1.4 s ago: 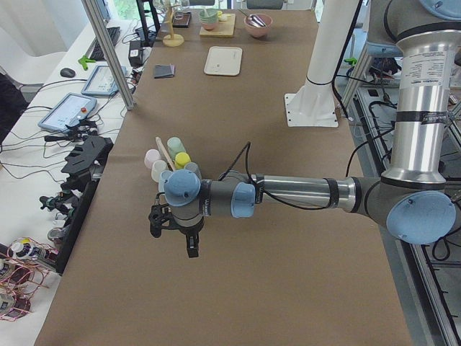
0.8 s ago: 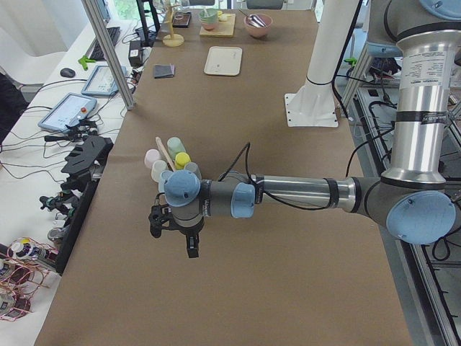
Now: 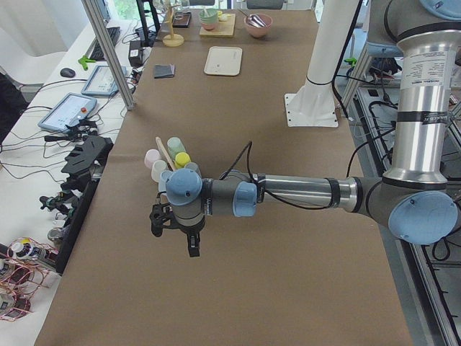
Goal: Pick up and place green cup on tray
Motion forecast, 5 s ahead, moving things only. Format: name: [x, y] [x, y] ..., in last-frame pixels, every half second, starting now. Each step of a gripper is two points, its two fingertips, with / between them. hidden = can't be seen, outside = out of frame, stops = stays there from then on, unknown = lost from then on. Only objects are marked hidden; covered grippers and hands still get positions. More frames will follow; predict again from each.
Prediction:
robot's left gripper: [196, 251]/[195, 225] [197, 251]/[196, 225] [197, 251]/[196, 225] [191, 225]/[189, 200] [195, 158]/[195, 137] [193, 113]/[200, 98] [192, 113]/[207, 110] [183, 108]/[200, 119] [178, 108]/[190, 123] [173, 121]/[183, 135] [177, 128]/[187, 142]
robot's right gripper: [232, 0]/outside [232, 1]/outside outside outside [229, 4]/outside [224, 18]/[225, 14] [219, 36]/[221, 33] [219, 48]/[220, 45] [221, 50]/[221, 48] stops

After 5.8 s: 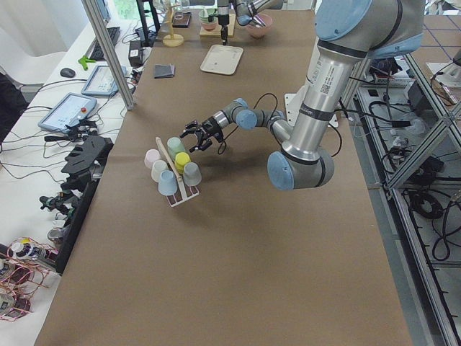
pale green cup: [176, 148] [176, 148] [176, 148] [175, 147] [174, 147] [173, 146] [170, 143] [167, 139] [168, 129] [171, 114] [181, 102]
cream rectangular tray: [222, 59] [223, 60] [224, 60] [223, 62] [220, 66] [217, 70] [219, 81] [221, 92] [220, 104] stops
robot's left gripper: [180, 139]/[189, 152] [178, 140]/[186, 153] [176, 141]/[184, 154] [173, 140]/[181, 152] [171, 142]/[179, 154] [169, 144]/[175, 153] [163, 143]/[168, 152] [162, 137]/[168, 146] [166, 124]/[170, 134] [166, 103]/[170, 116] [174, 99]/[181, 111]
robot's right gripper: [224, 47]/[225, 45] [226, 49]/[227, 47] [226, 50]/[226, 49] [226, 49]/[226, 49] [223, 50]/[223, 50] [218, 57]/[218, 57] [218, 71]/[218, 70] [220, 79]/[220, 79] [217, 84]/[217, 84] [214, 81]/[215, 77] [206, 56]/[206, 52]

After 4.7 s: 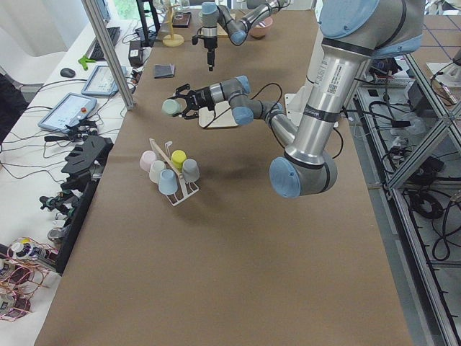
pale green cup: [172, 107] [187, 99] [197, 93] [206, 91] [210, 92] [211, 93] [212, 94] [212, 94] stops
robot's left gripper: [168, 101]/[172, 116] [180, 96]/[189, 104] [192, 93]/[203, 93] [202, 90]/[212, 86] [207, 95]/[218, 90] [207, 91]/[217, 86] [209, 91]/[219, 87] [209, 92]/[219, 88] [208, 96]/[218, 93] stops
robot's right gripper: [210, 71]/[211, 67] [205, 48]/[205, 43] [208, 28]/[207, 22] [221, 12]/[220, 6] [230, 9]/[229, 3] stops

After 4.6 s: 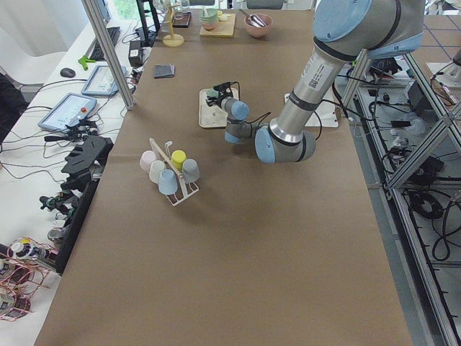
robot's left gripper: [208, 97]/[218, 94] [208, 97]/[218, 93] [207, 96]/[218, 93] [206, 97]/[219, 92] [206, 97]/[220, 92] [204, 83]/[218, 78] [182, 65]/[195, 59] [154, 63]/[168, 59] [139, 84]/[151, 80] [130, 135]/[142, 123] [140, 192]/[146, 171]

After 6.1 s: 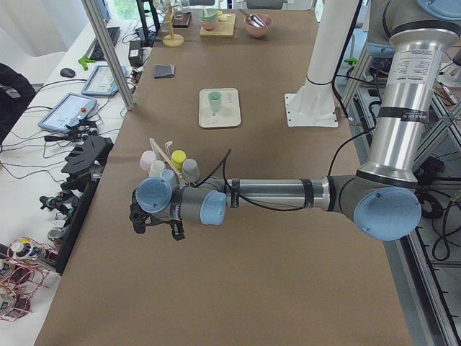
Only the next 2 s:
robot's left gripper: [181, 231]/[175, 207] [184, 241]/[179, 216] [182, 244]/[183, 218] [184, 247]/[185, 221] [186, 250]/[187, 224]

